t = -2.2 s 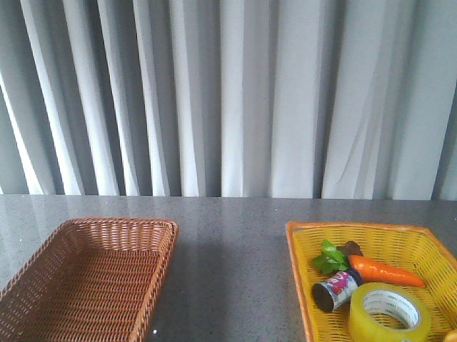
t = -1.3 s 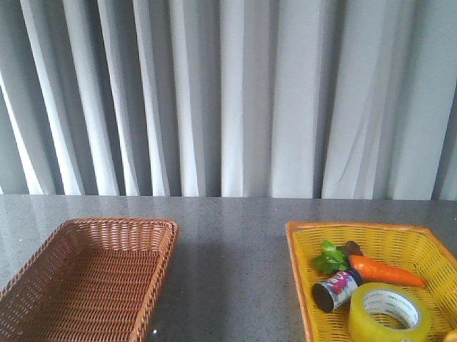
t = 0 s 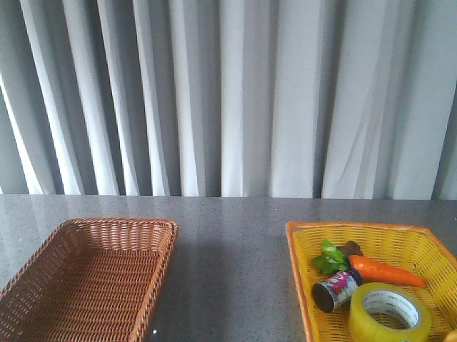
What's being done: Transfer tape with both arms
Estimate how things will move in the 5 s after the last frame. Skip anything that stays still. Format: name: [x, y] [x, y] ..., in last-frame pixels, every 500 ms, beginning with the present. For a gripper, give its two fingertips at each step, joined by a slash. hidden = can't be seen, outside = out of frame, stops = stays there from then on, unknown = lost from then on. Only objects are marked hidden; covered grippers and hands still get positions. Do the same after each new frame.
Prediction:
yellow tape roll: [390, 316] [390, 316] [390, 316] [390, 316] [390, 316] [390, 316] [390, 316] [390, 313] [342, 271] [281, 237] [234, 279]
robot's left gripper: outside outside outside outside/[5, 215] outside/[11, 239] outside/[10, 244] outside/[9, 248] stops
robot's right gripper: outside outside outside [443, 226]/outside [408, 277]/[447, 278] [401, 315]/[436, 315] [404, 323]/[429, 322] [412, 320]/[425, 320] [406, 231]/[420, 231] [284, 232]/[295, 229] [250, 273]/[260, 269]

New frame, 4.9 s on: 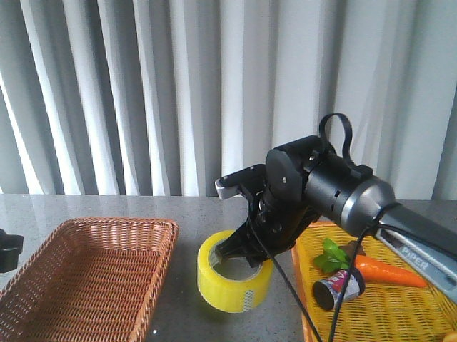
yellow tape roll: [235, 271] [230, 307] stops
robot's left gripper: outside/[9, 251] outside/[9, 251] outside/[9, 251] outside/[9, 251] outside/[9, 251] outside/[11, 242] [56, 155]/[95, 160] [180, 234]/[210, 241] [194, 274]/[224, 280] [195, 291]/[226, 297] [197, 304]/[225, 308]
robot's right gripper: [252, 262]/[262, 257] [247, 300]/[257, 295] [235, 295]/[258, 284] [246, 174]/[275, 164] [433, 105]/[442, 104] outside stops

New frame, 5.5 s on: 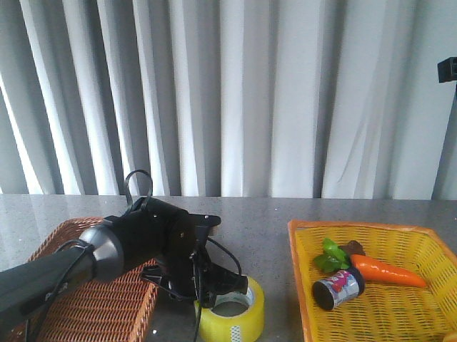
yellow tape roll: [229, 310] [218, 254] [159, 195] [107, 223] [106, 264] [106, 281] stops
robot's left gripper: [205, 302]/[216, 304] [213, 234]/[224, 235] [118, 193]/[130, 194] [60, 210]/[73, 210] [79, 261]/[91, 261] [78, 275]/[90, 275] [69, 274]/[97, 275] [68, 210]/[92, 211] outside outside outside

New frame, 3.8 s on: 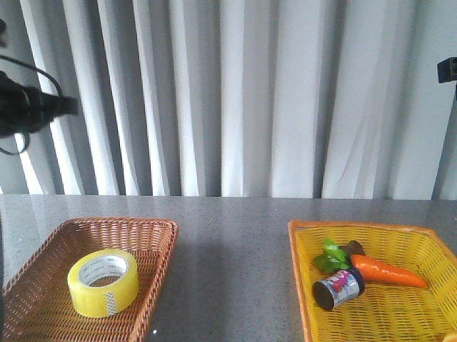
robot's left gripper: [36, 120]/[50, 120] outside outside outside outside outside outside outside stops

